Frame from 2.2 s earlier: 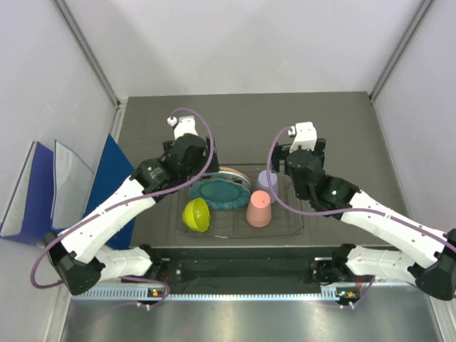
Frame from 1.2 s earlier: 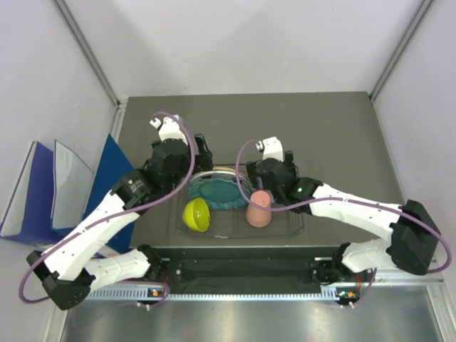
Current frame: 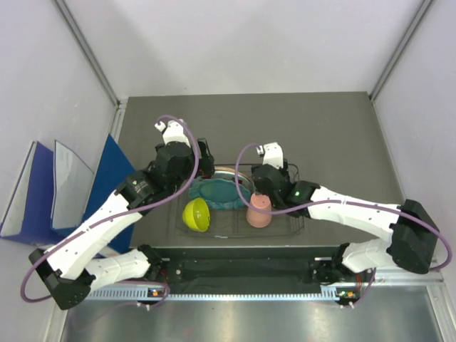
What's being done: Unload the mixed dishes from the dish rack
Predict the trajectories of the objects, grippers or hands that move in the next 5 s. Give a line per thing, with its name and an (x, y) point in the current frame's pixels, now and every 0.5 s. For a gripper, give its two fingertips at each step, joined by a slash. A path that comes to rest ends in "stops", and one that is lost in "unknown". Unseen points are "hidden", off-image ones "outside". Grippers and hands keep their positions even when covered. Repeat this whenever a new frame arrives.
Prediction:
lavender cup: hidden (269, 144) (277, 115) (260, 120) (252, 119) (234, 112) (216, 85) (179, 93) (155, 131) stops
robot's left gripper: (186, 161)/(212, 158) (188, 150)/(215, 146) (197, 109)/(213, 104) (223, 117)/(225, 111) (223, 116)/(224, 113) (230, 120)/(230, 119) (223, 103)/(224, 103) (182, 87)/(183, 87) (161, 125)/(161, 125) stops
robot's right gripper: (260, 179)/(276, 175) (270, 127)/(290, 126) (286, 109)/(294, 112) (278, 111)/(279, 111) (272, 111)/(272, 111) (254, 111)/(255, 112) (255, 112)/(263, 116) (269, 127)/(295, 132) (276, 140)/(302, 143) (273, 143)/(299, 146) (269, 146)/(295, 148)

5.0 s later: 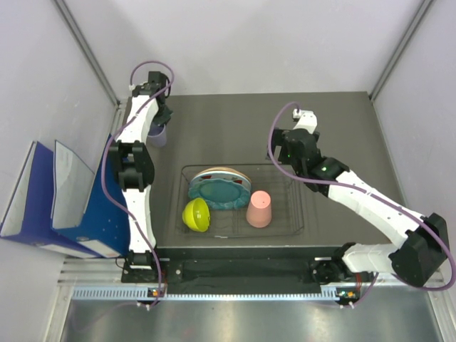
tall salmon cup: (259, 209) (259, 209) (259, 209) (259, 209) (259, 209) (259, 209) (271, 183) (292, 136) (273, 126) (257, 121) (241, 110)
robot's left gripper: (163, 126)/(164, 126) (166, 129)/(166, 129) (163, 130)/(172, 123) (193, 99)/(216, 86) (205, 134)/(231, 129) (197, 139)/(223, 133) (197, 137)/(223, 131) (208, 120)/(228, 114) (232, 115)/(236, 111) (239, 116)/(241, 112) (239, 116)/(239, 116)
robot's right gripper: (269, 146)/(295, 148) (267, 148)/(293, 149) (265, 149)/(291, 149) (263, 165)/(290, 163) (249, 197)/(274, 188) (251, 199)/(267, 194) (258, 167)/(277, 162) (302, 121)/(317, 124) (286, 113)/(288, 114) (273, 110)/(274, 111) (265, 110)/(267, 112)

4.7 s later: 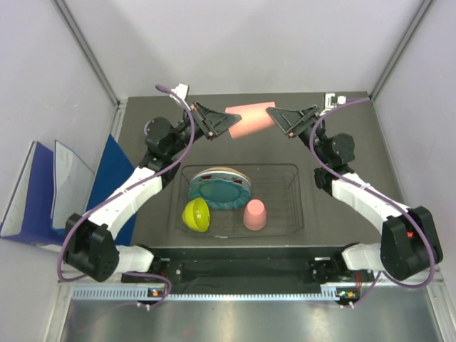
tall salmon cup: (251, 119) (231, 102) (188, 89) (184, 118) (185, 130) (188, 129) (194, 127) stops
small pink cup: (254, 215) (254, 215) (254, 215) (254, 215) (254, 215) (254, 215) (254, 215) (254, 215) (254, 215) (254, 218) (296, 164)
robot's left gripper: (240, 117)/(240, 117) (227, 104)/(227, 104) (194, 77)/(194, 77) (190, 111)/(190, 111) (193, 124)/(193, 124) (185, 128)/(202, 124) (188, 112)/(210, 105) (193, 111)/(215, 105) (212, 92)/(240, 88) (206, 99)/(233, 95) (208, 100)/(235, 96)
robot's right gripper: (268, 108)/(269, 109) (265, 107)/(273, 111) (272, 116)/(294, 121) (274, 125)/(298, 129) (270, 131)/(294, 135) (268, 133)/(292, 137) (264, 148)/(288, 149) (259, 161)/(284, 158) (244, 207)/(267, 198) (245, 216)/(261, 209) (281, 168)/(301, 166)

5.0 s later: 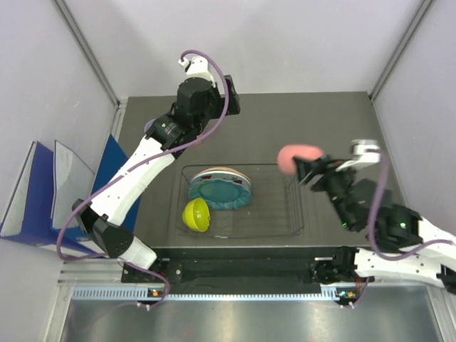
small pink cup: (300, 159) (279, 133) (263, 118) (253, 114) (204, 89) (186, 100) (185, 107) (187, 122) stops
robot's left gripper: (210, 101)/(237, 97) (241, 110)/(252, 105) (251, 113)/(255, 111) (252, 114)/(253, 114) (203, 67)/(204, 67) (193, 103)/(194, 103) (192, 104)/(193, 104) (195, 118)/(196, 118) (185, 113)/(204, 107) (216, 102)/(246, 100) (196, 167)/(228, 164)
robot's right gripper: (297, 156)/(315, 156) (292, 120)/(303, 122) (266, 114)/(271, 115) (261, 113)/(268, 114) (275, 113)/(295, 119) (273, 127)/(296, 131) (266, 135)/(289, 139) (266, 139)/(289, 142) (266, 141)/(288, 144) (272, 141)/(296, 144) (287, 158)/(311, 161)

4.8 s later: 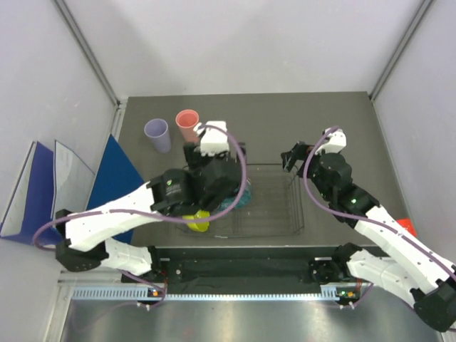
lime green bowl: (197, 214) hidden hidden (197, 214) (197, 214) (198, 214) (199, 214) hidden hidden (225, 205) (226, 204)
robot's left gripper: (206, 154)/(238, 154) (197, 189)/(220, 184) (200, 212)/(215, 207) (174, 203)/(186, 196) (179, 208)/(191, 203) (182, 214)/(192, 212) (186, 218)/(192, 217) (185, 217)/(190, 217) (204, 206)/(206, 206) (211, 206)/(211, 206) (200, 208)/(216, 206)
robot's right gripper: (283, 153)/(308, 156) (291, 160)/(316, 164) (287, 164)/(312, 166) (284, 168)/(308, 170) (282, 170)/(305, 172) (280, 171)/(304, 173) stops

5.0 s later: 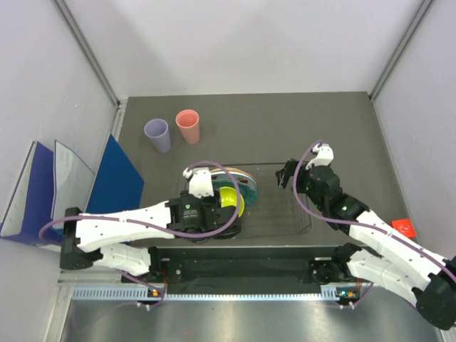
lime green bowl: (227, 204) (227, 204) (227, 204) (228, 206) (231, 207) (244, 197) (266, 158) (287, 137) (290, 138) (290, 141) (287, 144)
robot's left gripper: (197, 209)/(214, 207) (190, 209)/(202, 209) (201, 212)/(213, 211) (211, 212)/(213, 212) (211, 210)/(211, 210) (225, 199)/(225, 199) (248, 149)/(248, 149) (269, 135)/(269, 135) (273, 137)/(273, 137) (272, 139)/(272, 139) (269, 142)/(269, 142)
robot's right gripper: (278, 172)/(301, 173) (276, 174)/(299, 174) (275, 175)/(298, 175) (274, 175)/(298, 175) (273, 175)/(296, 176) (276, 170)/(300, 170) (298, 132)/(325, 136) (300, 132)/(327, 135) (297, 131)/(313, 132) (302, 133)/(309, 134) (299, 138)/(303, 138)

